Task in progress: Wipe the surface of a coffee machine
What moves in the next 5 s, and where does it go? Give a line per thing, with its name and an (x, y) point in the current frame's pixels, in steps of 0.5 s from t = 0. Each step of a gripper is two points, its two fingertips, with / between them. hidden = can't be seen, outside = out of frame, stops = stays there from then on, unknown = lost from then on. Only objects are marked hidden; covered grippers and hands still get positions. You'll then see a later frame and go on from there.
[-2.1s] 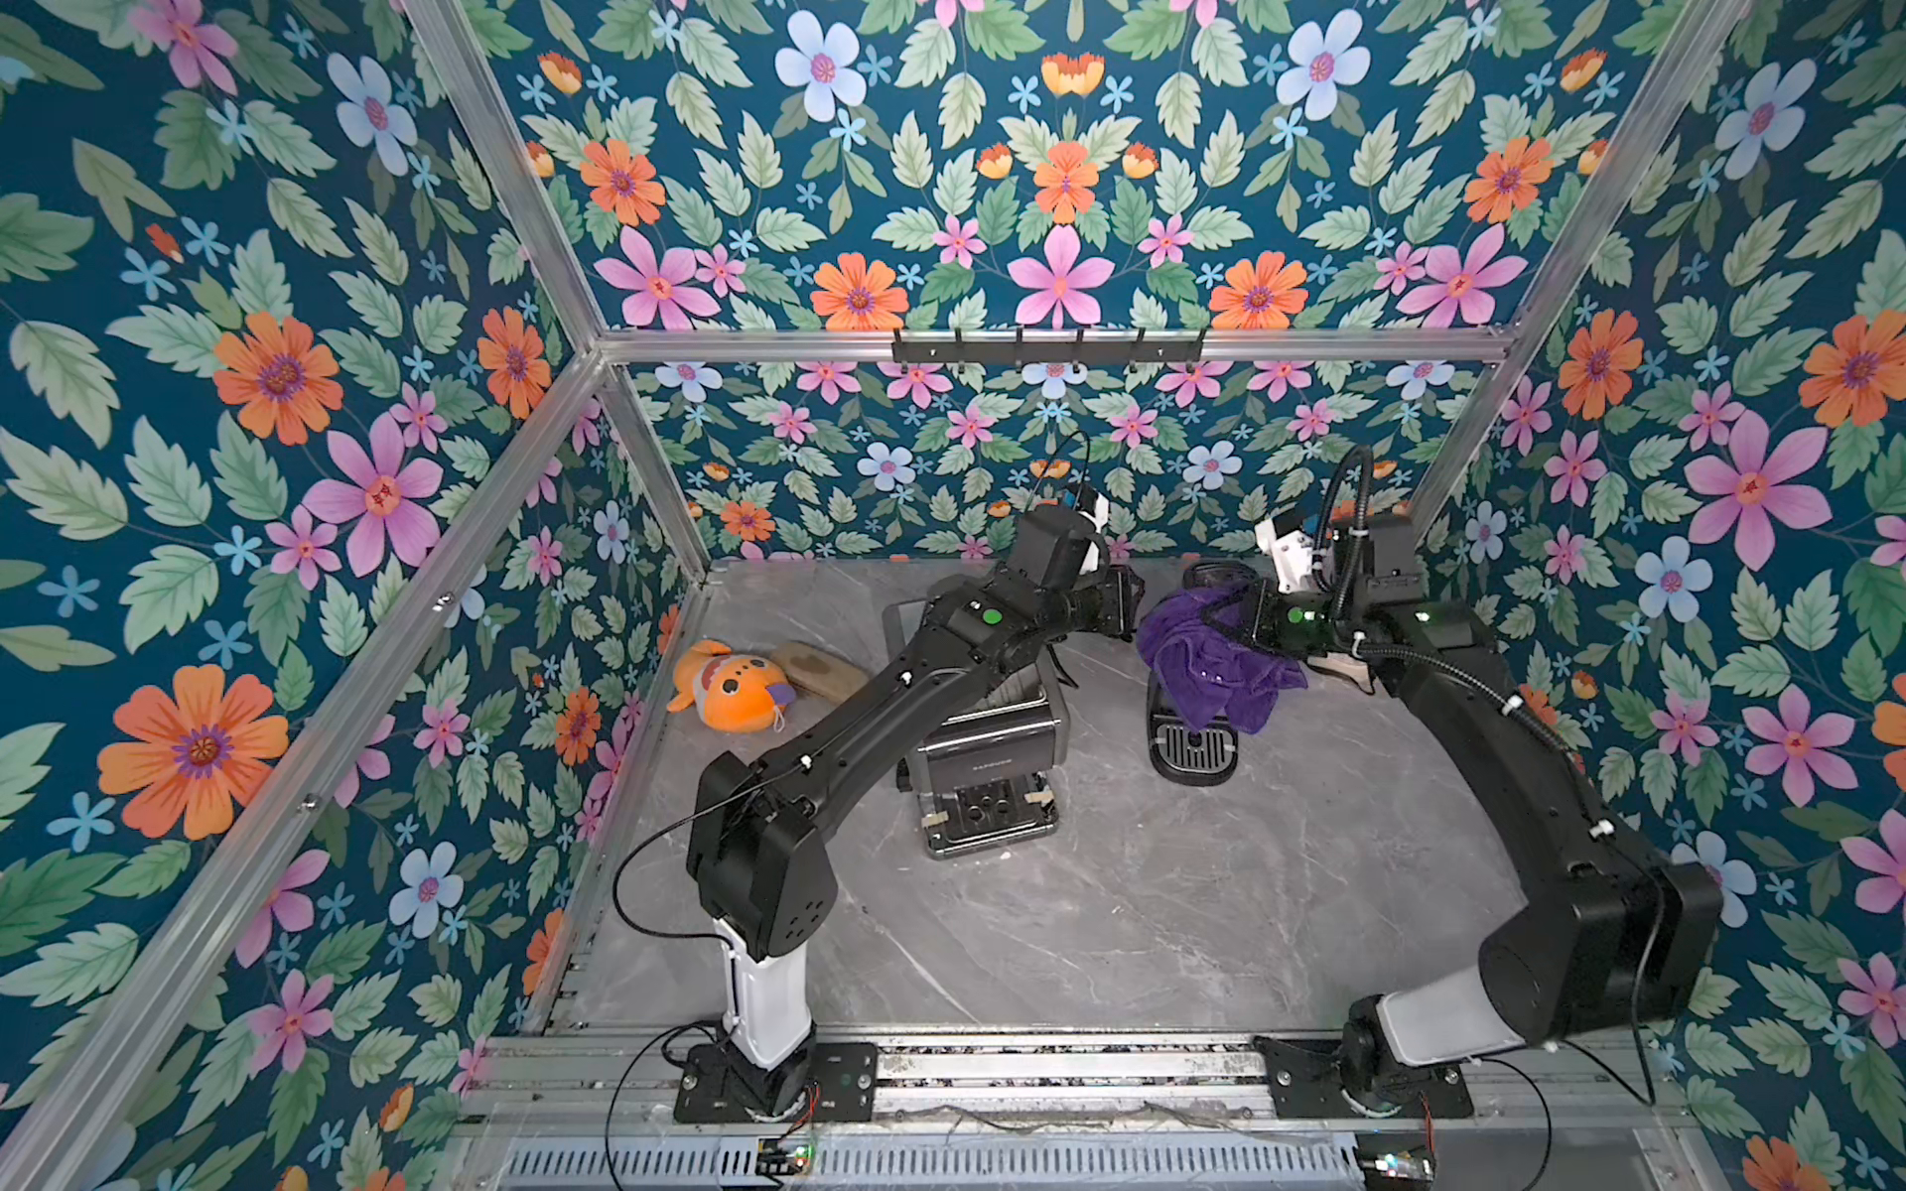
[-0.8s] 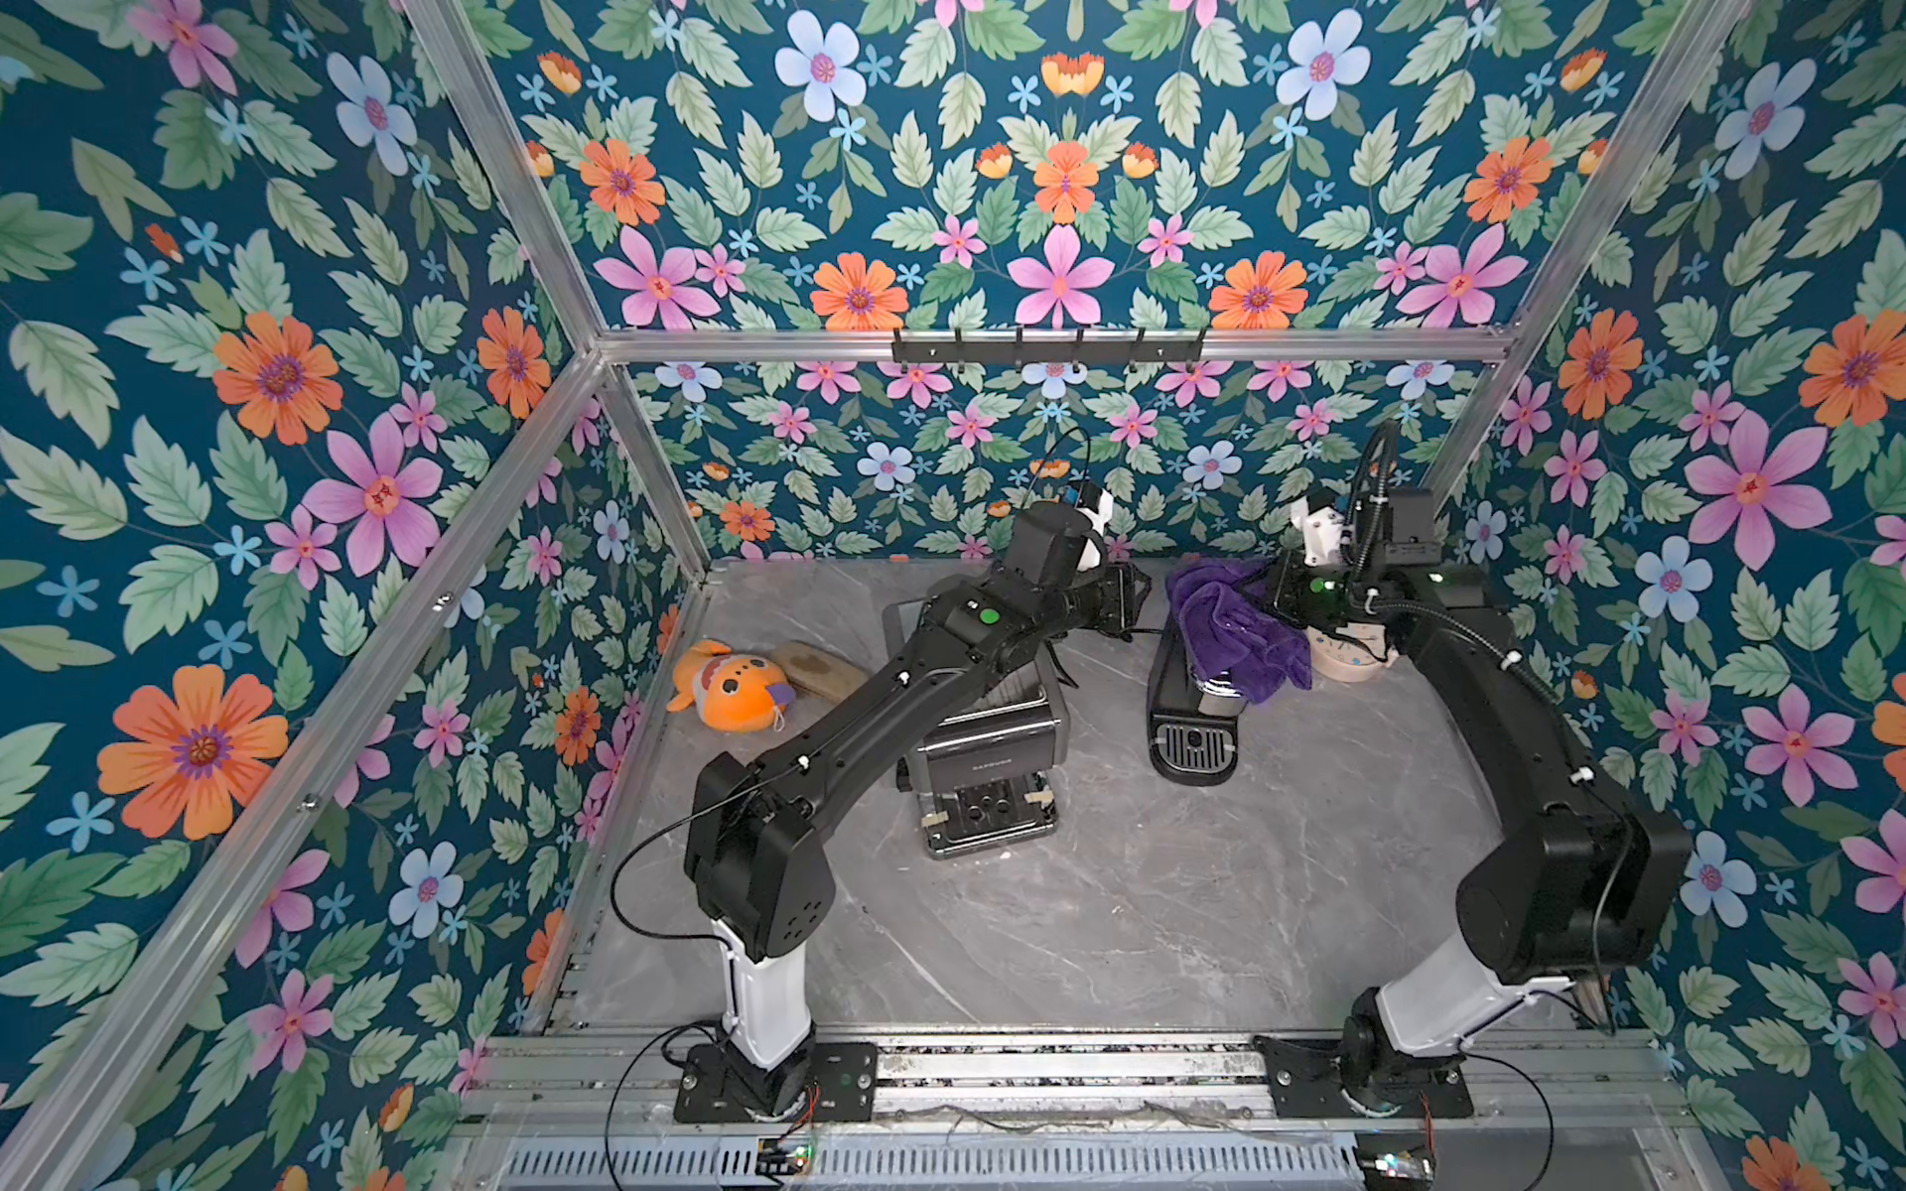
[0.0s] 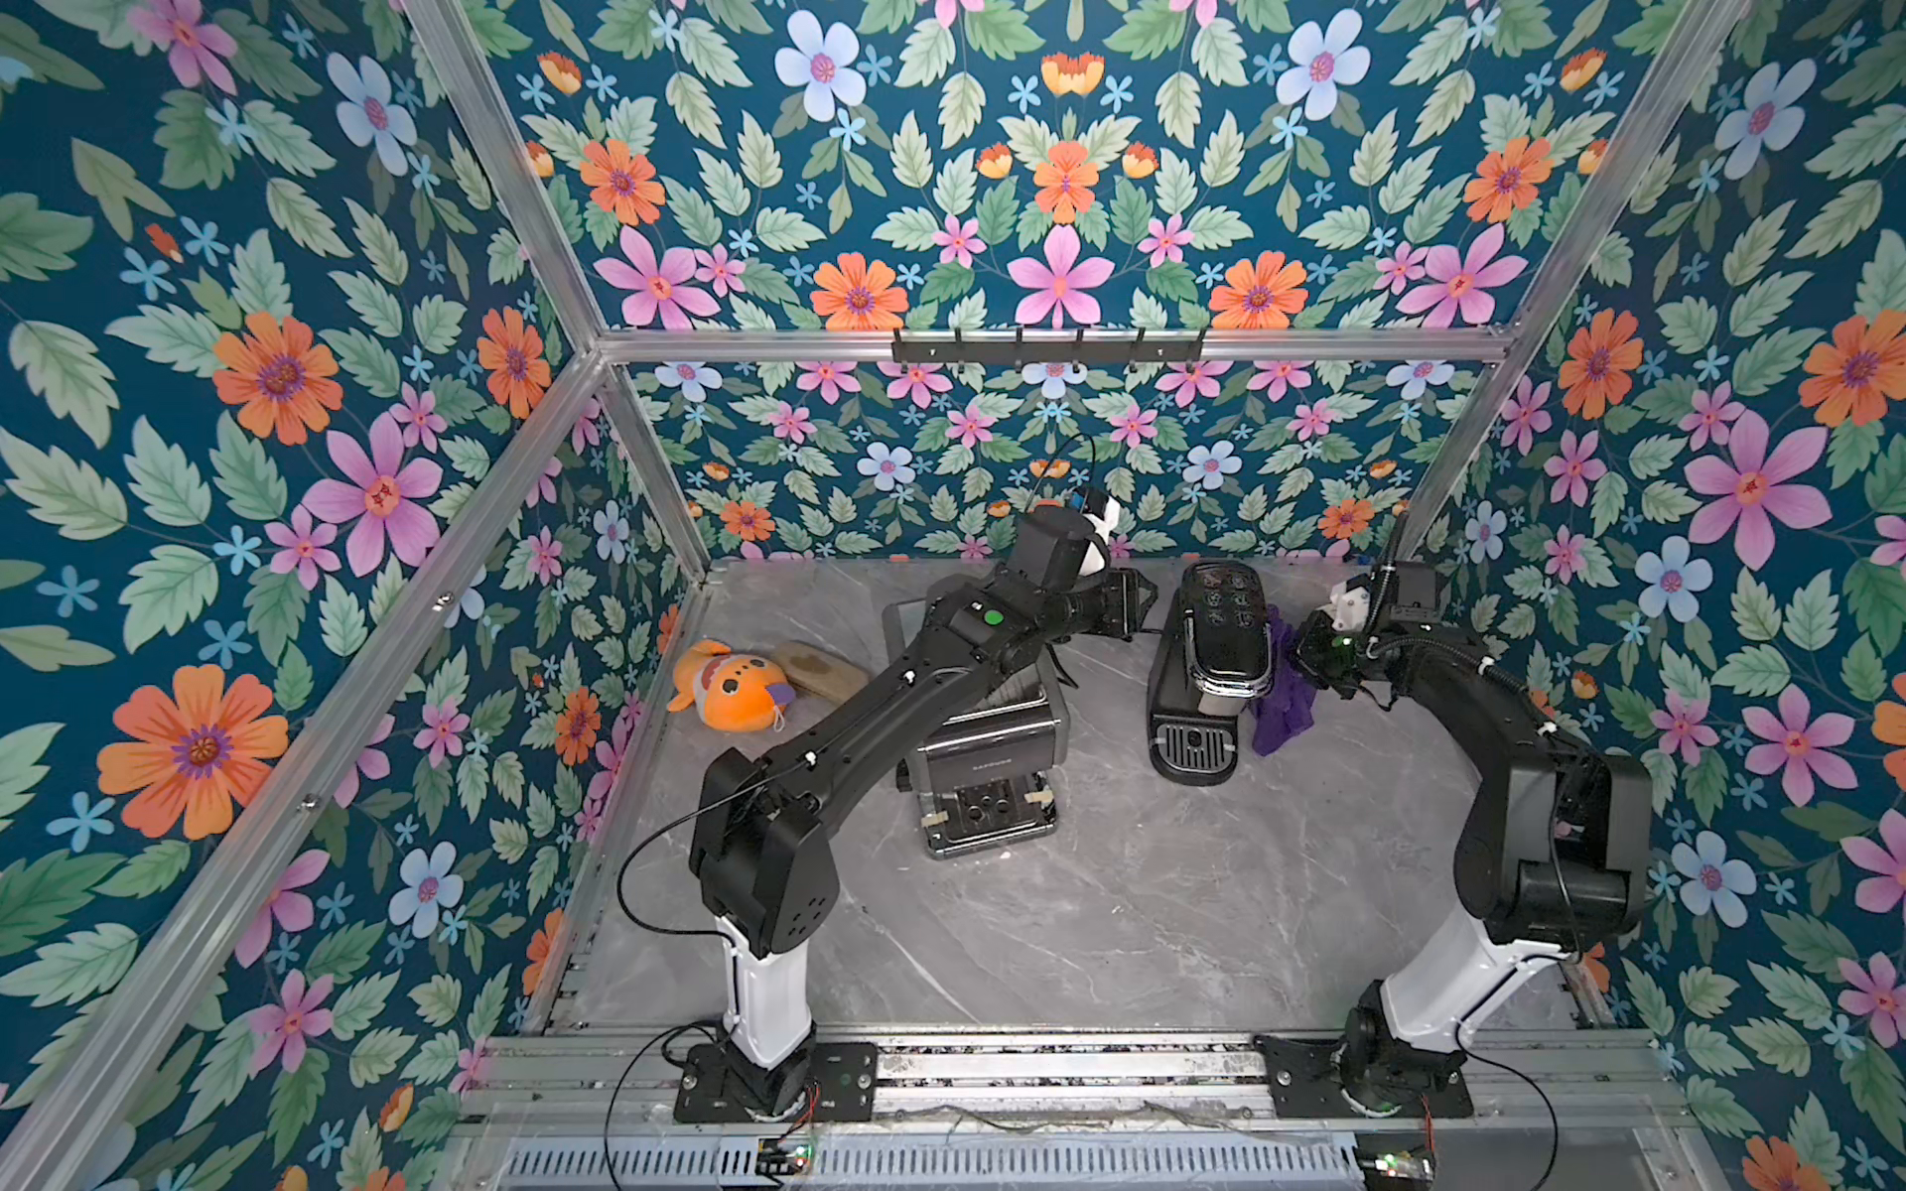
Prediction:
purple cloth: (1281, 682) (1284, 696) (1265, 724) (1233, 746) (1247, 744) (1285, 732) (1288, 701) (1266, 664) (1269, 676) (1235, 607) (1182, 500)
robot's left gripper: (1125, 590)/(1157, 592) (1133, 580)/(1166, 581) (1160, 597)/(1192, 598) (1168, 614)/(1198, 615) (1177, 625)/(1208, 624) (1187, 637)/(1217, 637) (1205, 587)/(1246, 603) (1279, 648)/(1289, 703) (1273, 668)/(1276, 690) (1264, 642)/(1267, 648) (1172, 487)/(1181, 487)
robot's right gripper: (1277, 641)/(1282, 645) (1291, 638)/(1296, 642) (1265, 680)/(1270, 684) (1231, 707)/(1235, 711) (1242, 685)/(1246, 690) (1282, 674)/(1287, 679) (1301, 645)/(1306, 647) (1271, 654)/(1269, 648) (1276, 641)/(1275, 637) (1288, 624)/(1289, 616) (1308, 583)/(1346, 598)

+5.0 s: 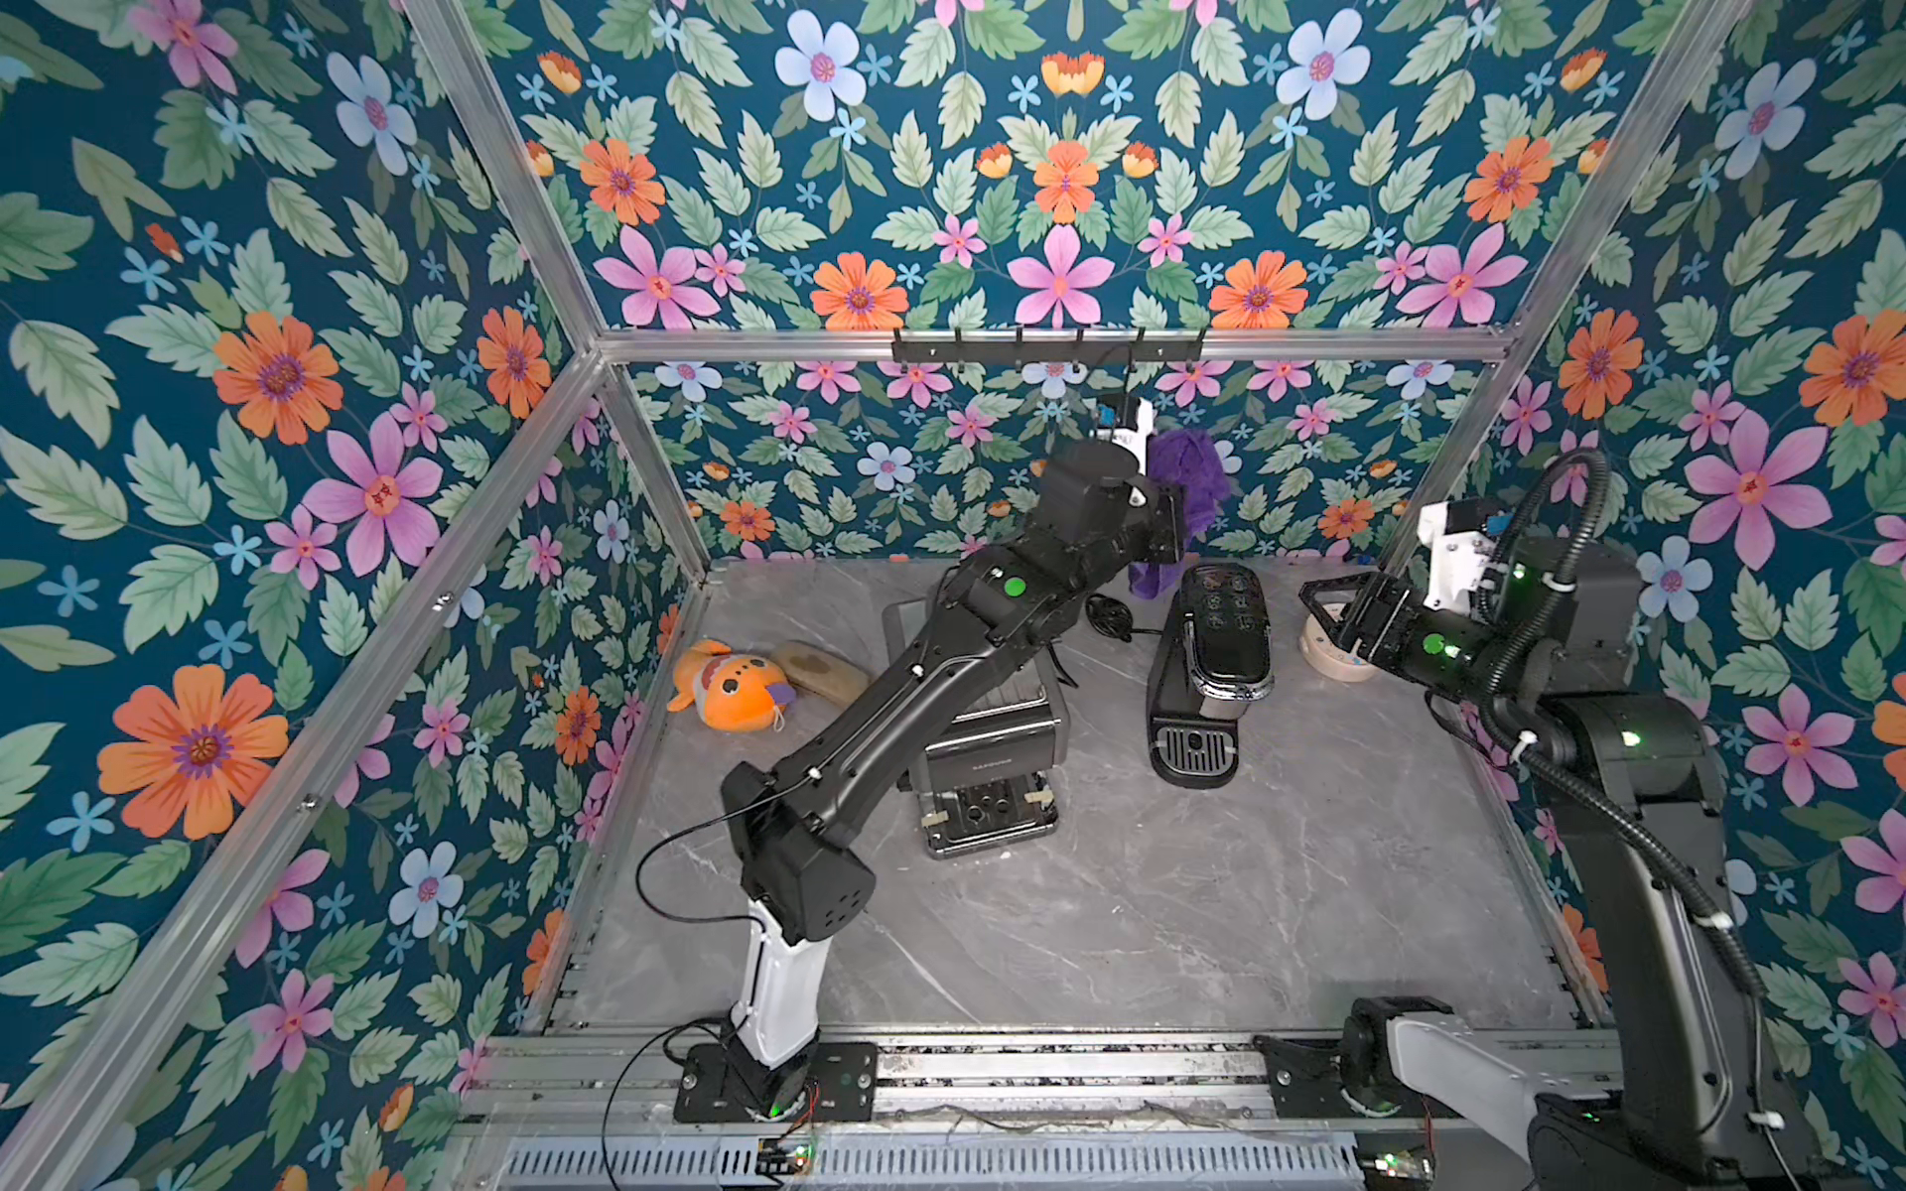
purple cloth: (1182, 500) (1147, 576) (1163, 611) (1172, 631) (1176, 659) (1175, 690) (1167, 703) (1166, 694) stops
robot's left gripper: (1172, 486)/(1181, 486) (1154, 565)/(1162, 565) (1155, 580)/(1163, 579) (1164, 603)/(1172, 601) (1166, 614)/(1173, 612) (1164, 645)/(1171, 642) stops
robot's right gripper: (1308, 583)/(1346, 598) (1249, 598)/(1265, 605) (1216, 619)/(1236, 626) (1233, 624)/(1262, 631) (1232, 650)/(1264, 658) (1230, 657)/(1263, 666) (1234, 658)/(1267, 666) (1242, 641)/(1284, 649) stops

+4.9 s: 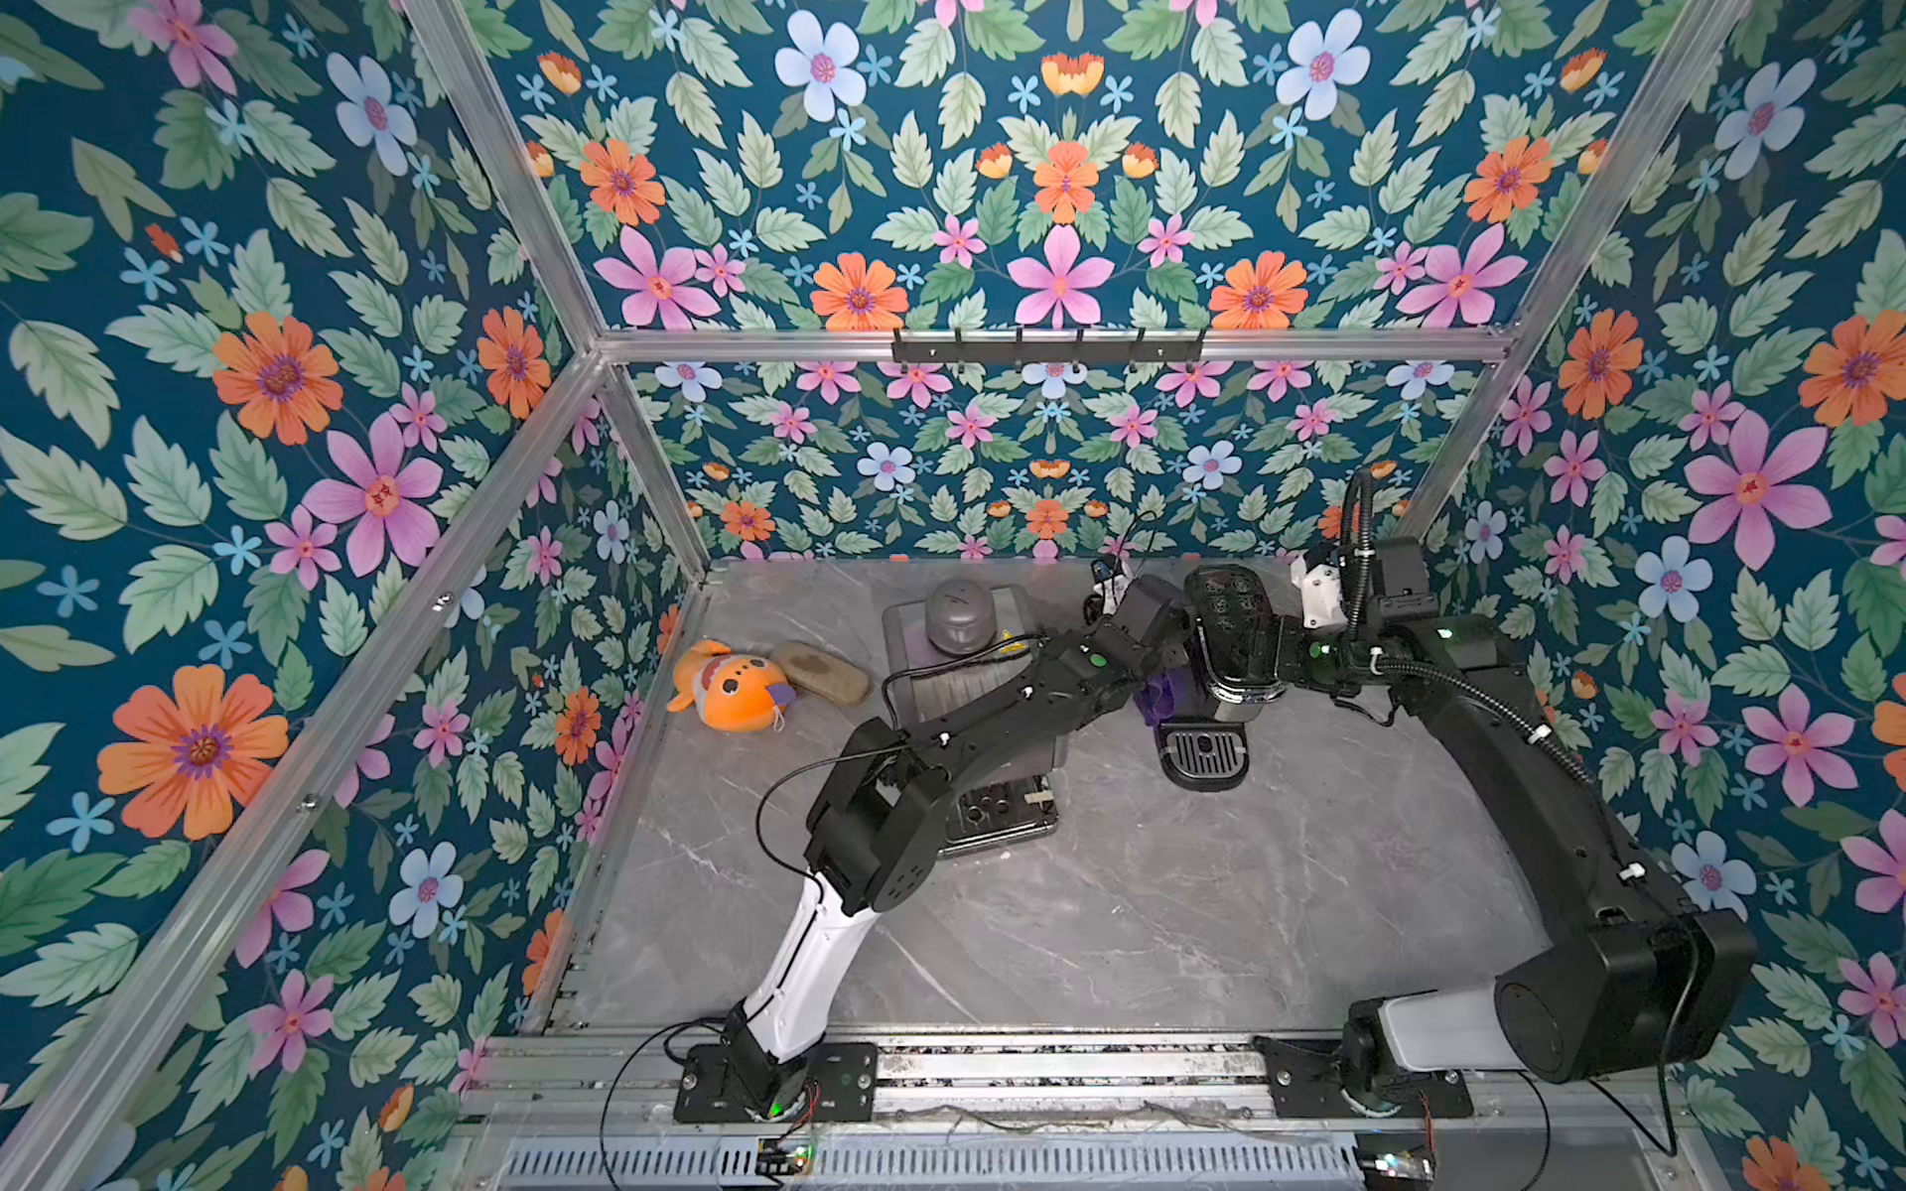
purple cloth: (1158, 685) (1158, 682) (1168, 694) (1173, 710) (1171, 724) (1162, 741) (1162, 740) (1174, 719) (1183, 693) stops
robot's left gripper: (1150, 646)/(1157, 643) (1155, 635)/(1162, 633) (1162, 633)/(1169, 631) (1162, 656)/(1169, 653) (1156, 666)/(1163, 663) (1148, 689)/(1155, 686) (1149, 687)/(1156, 684) (1154, 666)/(1161, 663) (1162, 634)/(1168, 630) (1155, 653)/(1162, 649) (1154, 657)/(1160, 653)

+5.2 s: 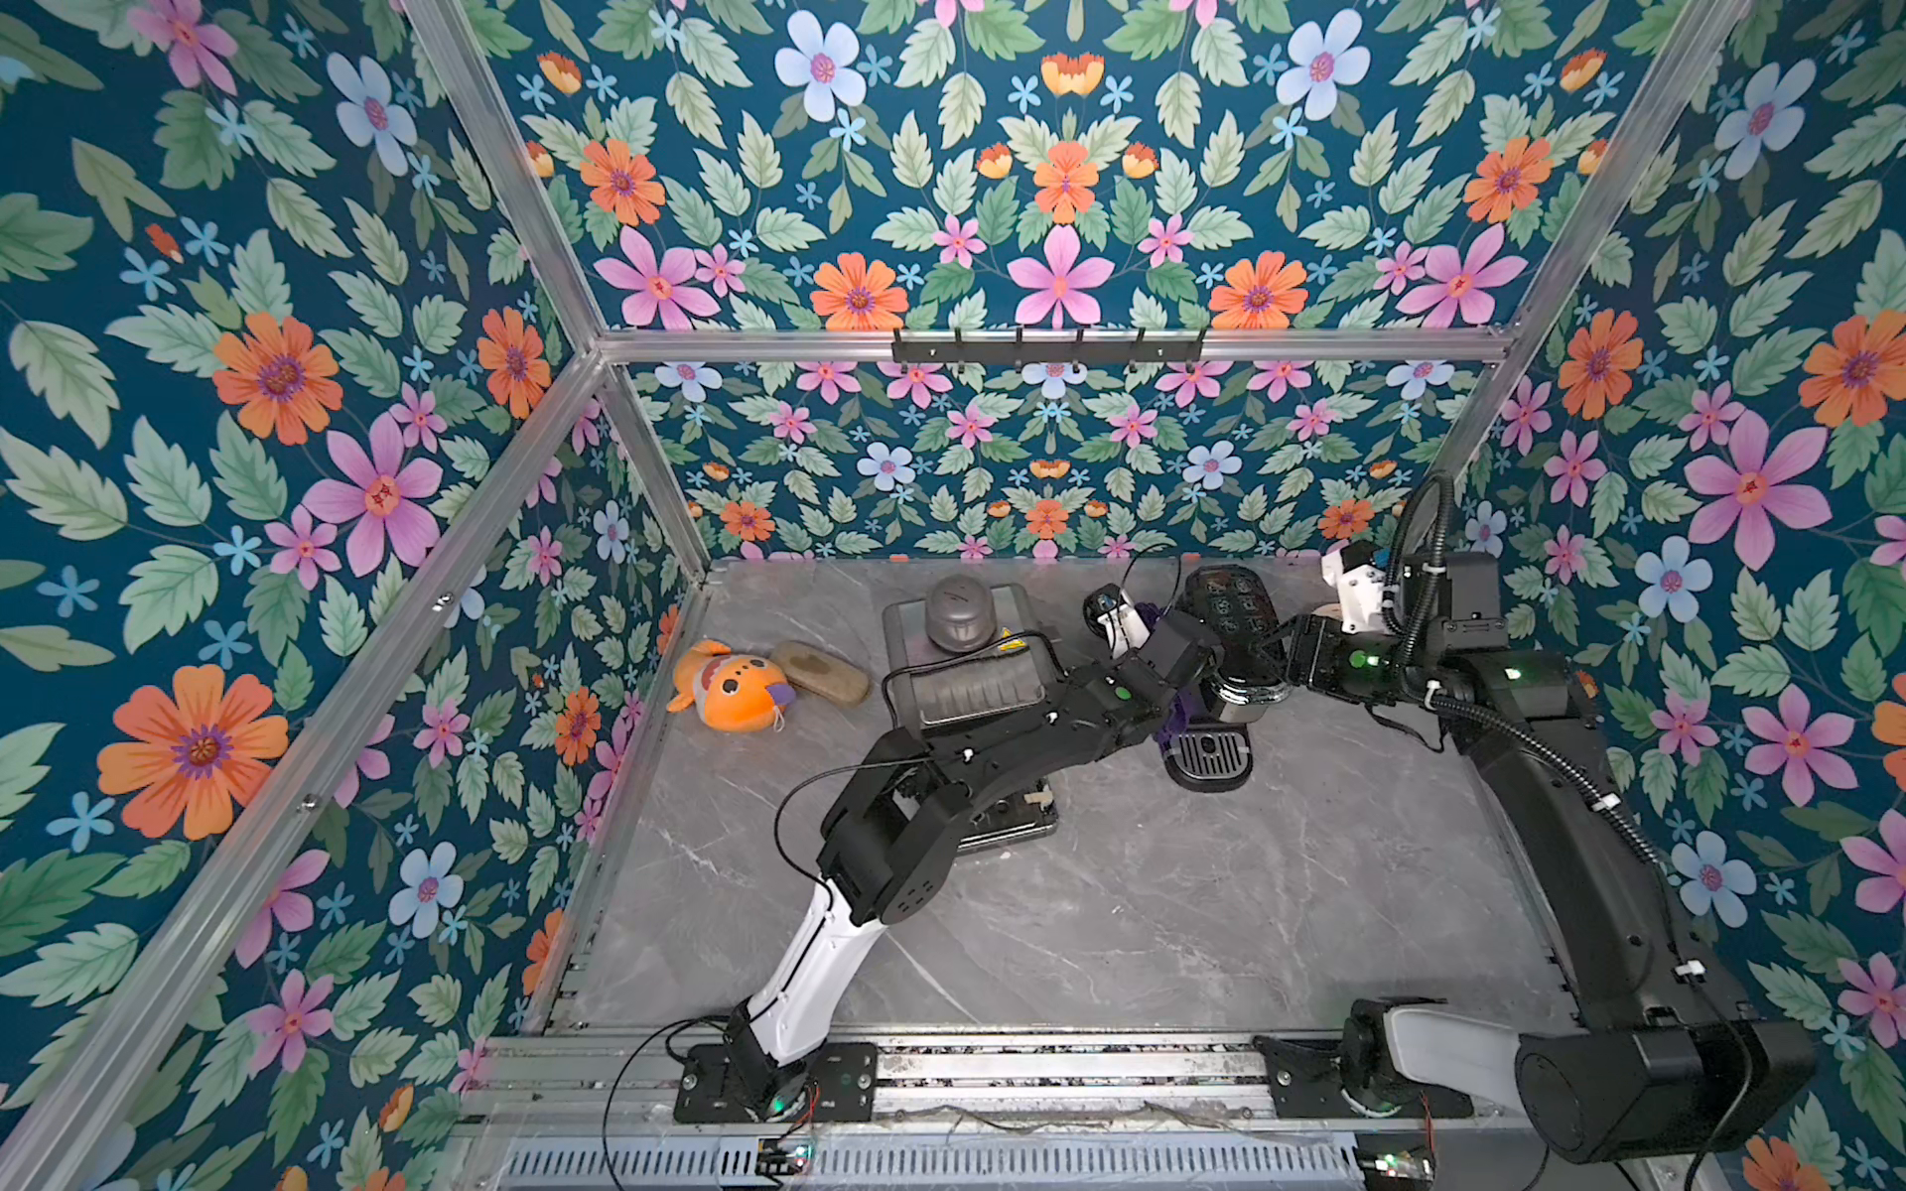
purple cloth: (1173, 703) (1204, 668) (1235, 633) (1251, 623) (1252, 631) (1287, 647) (1309, 694) (1272, 742) (1248, 752) (1226, 754) (1212, 749)
robot's left gripper: (1155, 653)/(1162, 649) (1165, 613)/(1172, 610) (1245, 597)/(1252, 599) (1267, 619)/(1273, 623) (1271, 627)/(1277, 632) (1216, 604)/(1253, 638) (1177, 510)/(1219, 514) (1177, 579)/(1216, 581) stops
robot's right gripper: (1252, 640)/(1284, 649) (1250, 626)/(1289, 635) (1245, 580)/(1270, 596) (1248, 587)/(1268, 605) (1254, 593)/(1257, 597) (1308, 588)/(1311, 593) (1341, 648)/(1345, 654) (1303, 696)/(1307, 702) (1261, 697)/(1264, 703) (1251, 709)/(1253, 715) (1237, 698)/(1237, 704)

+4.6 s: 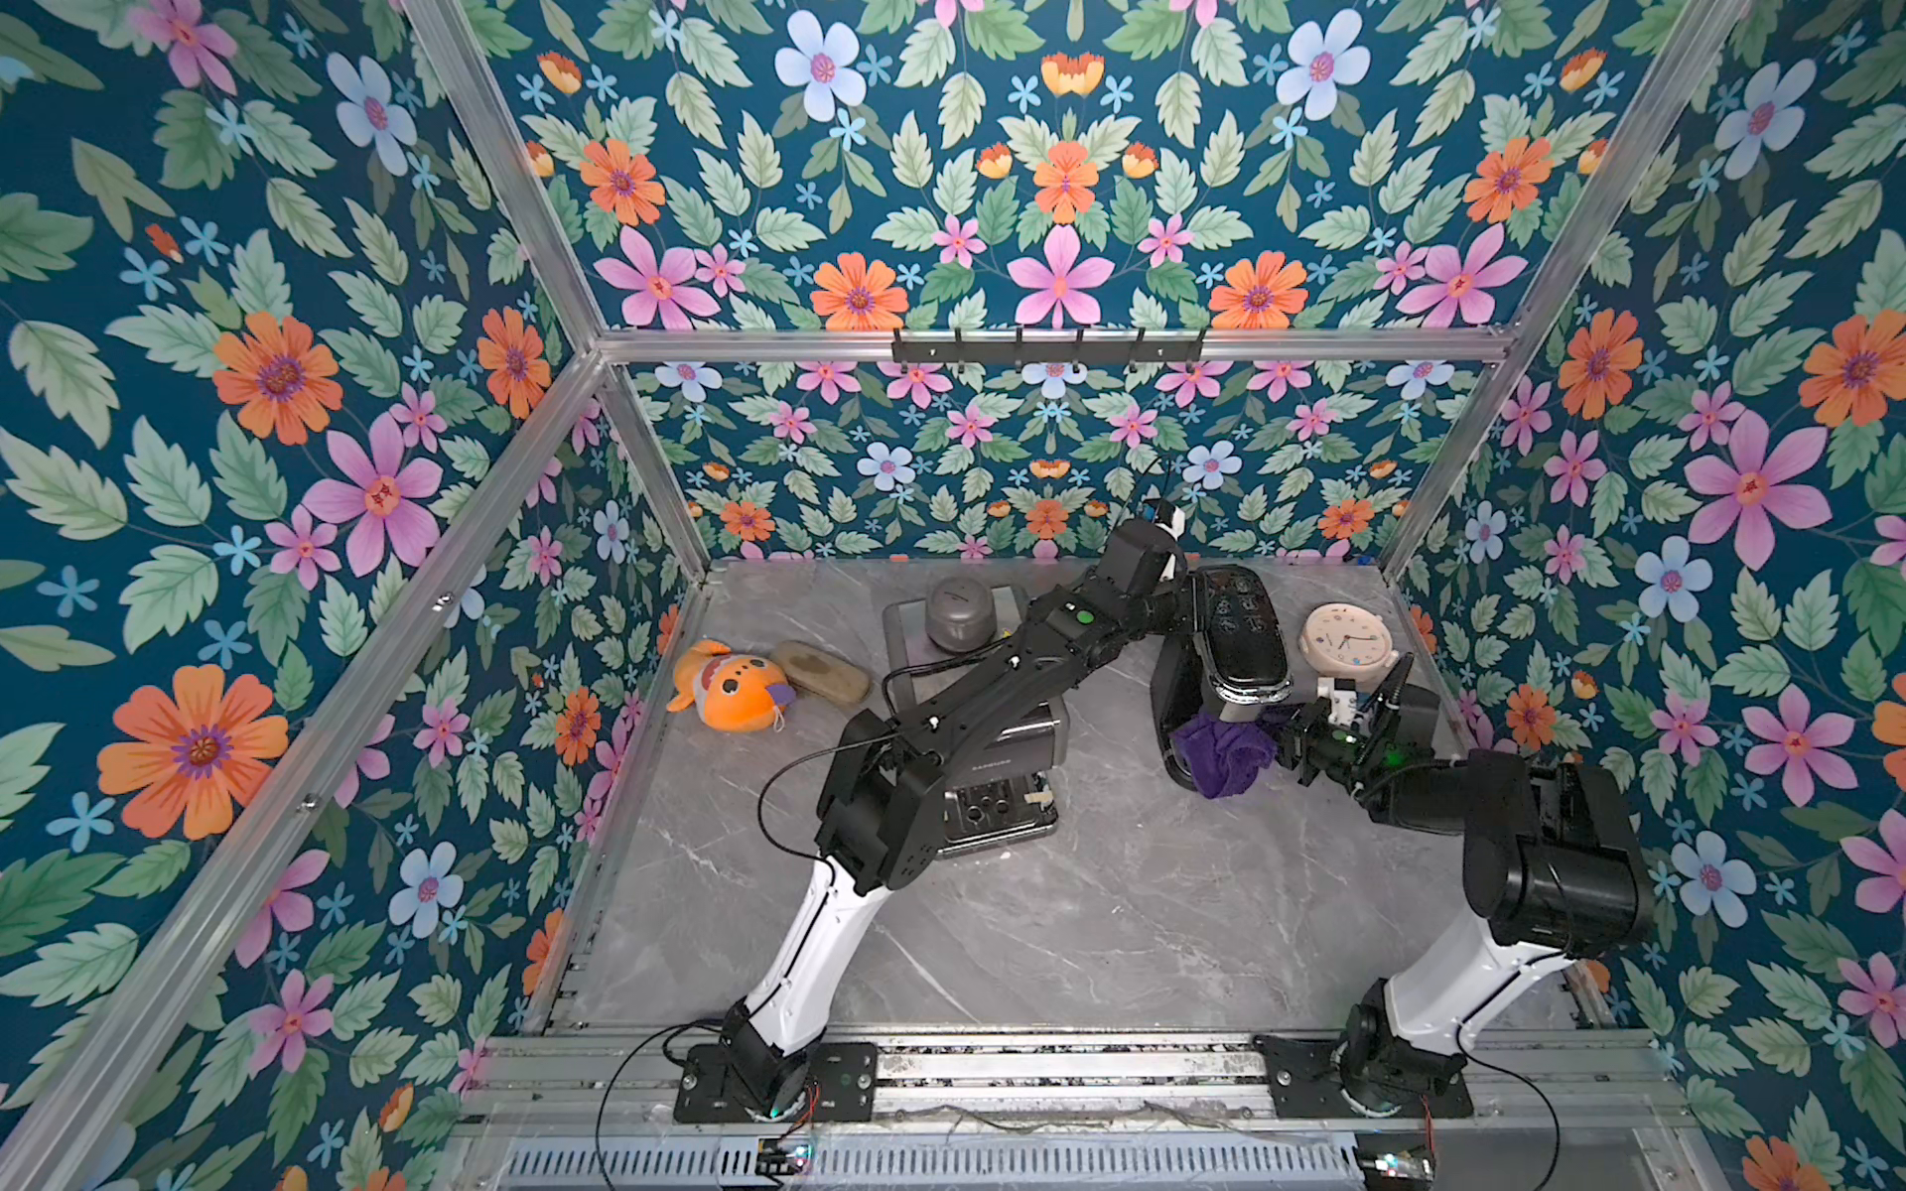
purple cloth: (1221, 753) (1209, 747) (1191, 744) (1201, 746) (1246, 722) (1298, 681) (1308, 691) (1284, 739) (1273, 743) (1257, 765) (1221, 716)
robot's right gripper: (1248, 705)/(1249, 711) (1237, 699)/(1236, 705) (1213, 704)/(1213, 711) (1209, 702)/(1208, 708) (1266, 698)/(1265, 704) (1316, 629)/(1319, 635) (1330, 650)/(1336, 655) (1283, 704)/(1289, 708) (1263, 740)/(1269, 743) (1264, 727)/(1271, 730) (1212, 676)/(1222, 675)

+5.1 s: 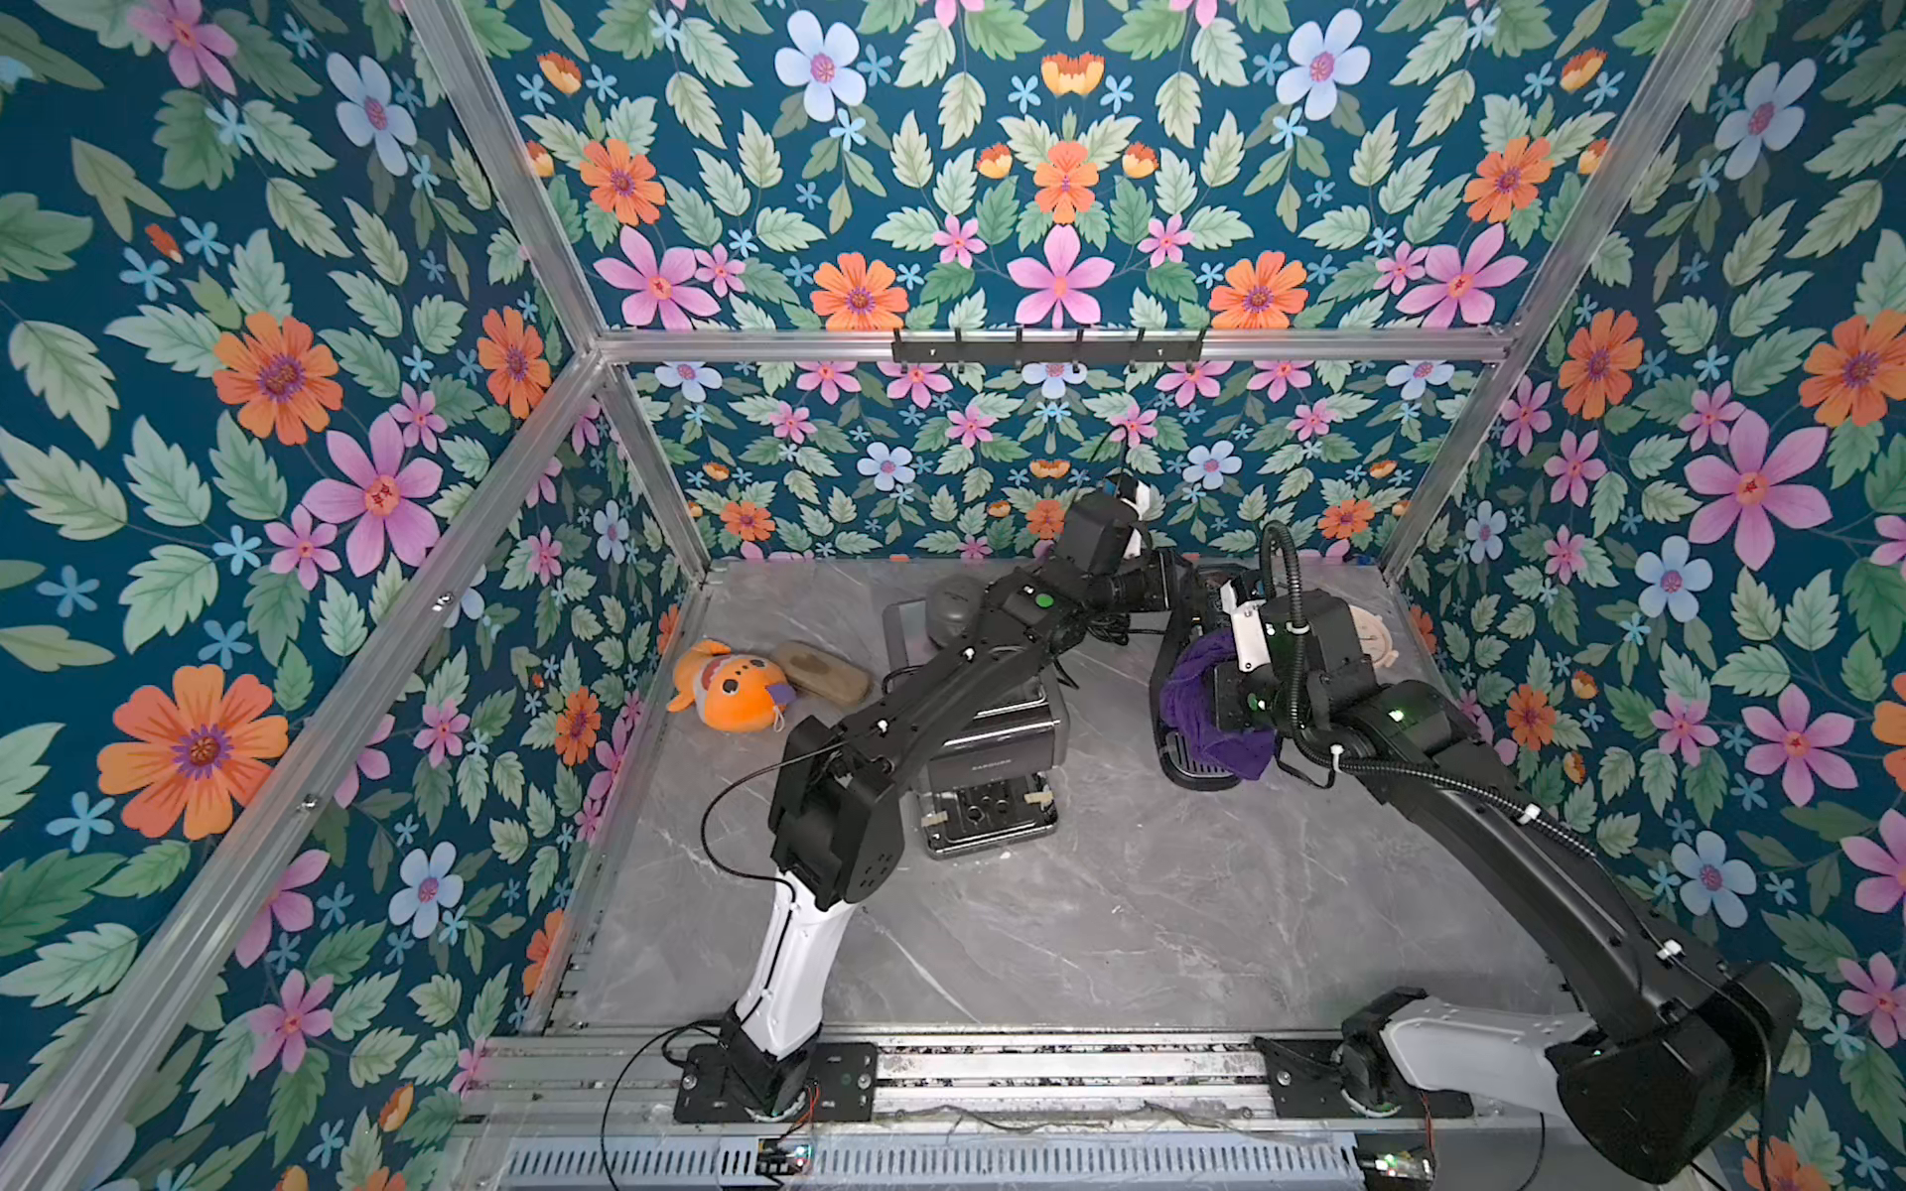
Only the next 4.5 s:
purple cloth: (1212, 703) (1193, 700) (1185, 723) (1184, 744) (1179, 729) (1212, 706) (1287, 816) (1239, 907) (1195, 892) (1169, 871)
robot's left gripper: (1161, 573)/(1194, 571) (1116, 529)/(1151, 526) (1096, 532)/(1132, 530) (1089, 535)/(1125, 533) (1084, 538)/(1120, 537) (1074, 524)/(1111, 523) (892, 611)/(934, 604) (785, 772)/(826, 751) (811, 799)/(850, 777) (769, 765)/(803, 738)
robot's right gripper: (1208, 668)/(1218, 666) (1178, 644)/(1188, 642) (1167, 682)/(1177, 679) (1167, 724)/(1175, 720) (1164, 698)/(1174, 695) (1208, 669)/(1218, 666) (1279, 767)/(1289, 766) (1227, 871)/(1235, 871) (1162, 850)/(1196, 843) (1185, 820)/(1225, 810)

